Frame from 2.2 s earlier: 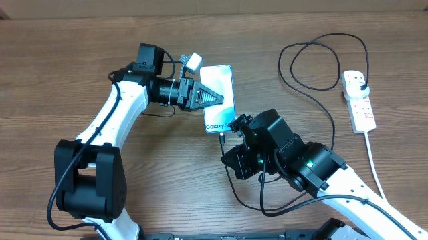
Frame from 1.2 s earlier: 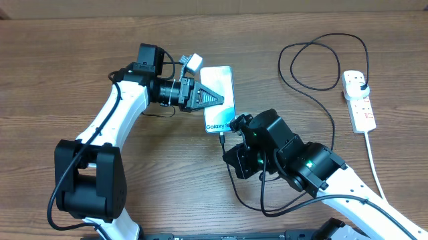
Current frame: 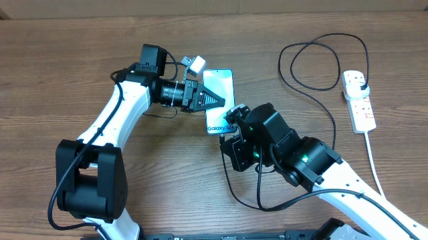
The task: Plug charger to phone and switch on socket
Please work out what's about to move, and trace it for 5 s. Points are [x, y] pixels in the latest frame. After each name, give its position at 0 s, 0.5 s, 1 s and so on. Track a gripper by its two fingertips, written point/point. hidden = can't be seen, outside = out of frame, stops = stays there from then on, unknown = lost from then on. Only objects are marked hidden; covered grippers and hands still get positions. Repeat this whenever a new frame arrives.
Galaxy smartphone: [219, 101] [219, 101] [219, 101] [219, 101] [219, 101] [219, 101] [193, 90] [177, 84] stops
robot's left gripper: [224, 102]/[224, 102] [224, 102]/[224, 102] [224, 102]/[224, 102] [224, 102]/[224, 102] [224, 102]/[224, 102] [224, 102]/[224, 102] [184, 82]/[184, 82] [180, 83]/[180, 83] stops
robot's right gripper: [223, 147]/[223, 147] [231, 160]/[235, 158] [218, 171]/[230, 165] [222, 154]/[234, 150] [223, 156]/[229, 154] [224, 157]/[225, 157] [212, 168]/[226, 162] [212, 158]/[224, 153] [209, 153]/[221, 149] [213, 157]/[223, 155] [217, 159]/[217, 159]

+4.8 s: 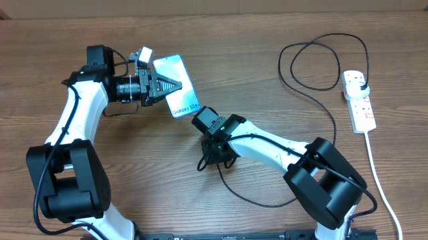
Galaxy smartphone: [177, 86] [177, 85] [185, 83] [198, 82] [205, 81] stops
robot's left gripper: [181, 86]/[181, 85] [181, 86]/[181, 86] [202, 84]/[202, 84] [210, 82]/[210, 82] stops
robot's right gripper: [216, 156]/[216, 156] [217, 155]/[217, 155] [217, 163]/[217, 163] [219, 161]/[219, 161] [219, 155]/[219, 155] [222, 151]/[222, 151] stops

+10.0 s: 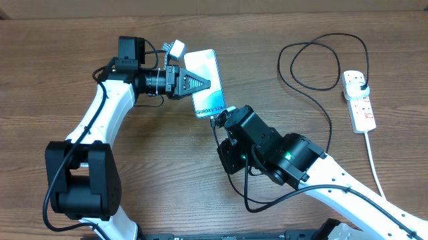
robot's right gripper: [221, 149]/[221, 149] [221, 149]/[221, 149] [222, 149]/[222, 149] [221, 151]/[221, 150] [221, 150]/[221, 150] [220, 148]/[220, 148] [219, 147]/[219, 147] [220, 136]/[221, 136] [210, 139]/[217, 135] [213, 134]/[214, 134] [213, 128]/[213, 128]

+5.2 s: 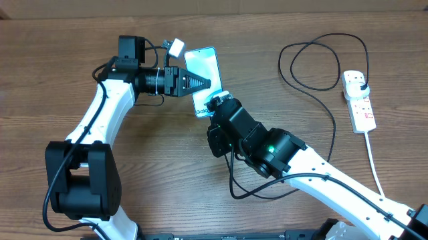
Galaxy smartphone: [205, 82] [217, 85] [229, 88] [229, 98] [212, 117] [211, 124] [211, 126] [210, 126] [212, 122] stops
black charging cable: [304, 105] [305, 106] [307, 107] [307, 109] [303, 112] stops
robot's left gripper: [210, 83]/[210, 83] [208, 88]/[208, 88] [219, 95]/[219, 95] [229, 100]/[229, 100] [208, 121]/[208, 121] [214, 127]/[215, 127] [210, 129]/[215, 127] [206, 128]/[215, 124] [207, 120]/[218, 119] [204, 122]/[216, 119] [202, 122]/[216, 118]
robot's right gripper: [212, 127]/[213, 127] [209, 131]/[210, 130] [206, 125]/[229, 114] [270, 124]/[311, 111] [271, 118]/[314, 108] [263, 119]/[306, 109] [264, 122]/[307, 111] [265, 123]/[307, 112] [256, 120]/[298, 110] stops

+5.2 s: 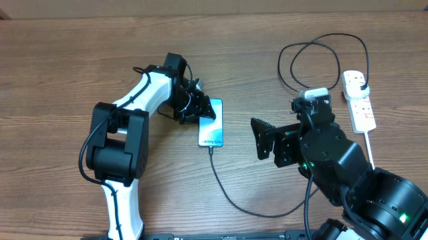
robot's left gripper: [199, 123]/[213, 118] [195, 122]/[214, 116] [173, 122]/[201, 117] [141, 116]/[180, 113] [94, 163]/[137, 152] [88, 172]/[132, 161] [68, 186]/[111, 166] [55, 206]/[96, 181] [54, 207]/[96, 182] [54, 207]/[96, 182] [49, 219]/[90, 194]
robot's right gripper: [256, 121]/[298, 112] [255, 122]/[297, 113] [289, 118]/[289, 118] [369, 110]/[369, 110] [372, 107]/[372, 107] [378, 99]/[378, 99] [372, 102]/[372, 102] [367, 98]/[367, 98] [368, 98]/[369, 98] [365, 100]/[365, 100] [371, 99]/[371, 99]

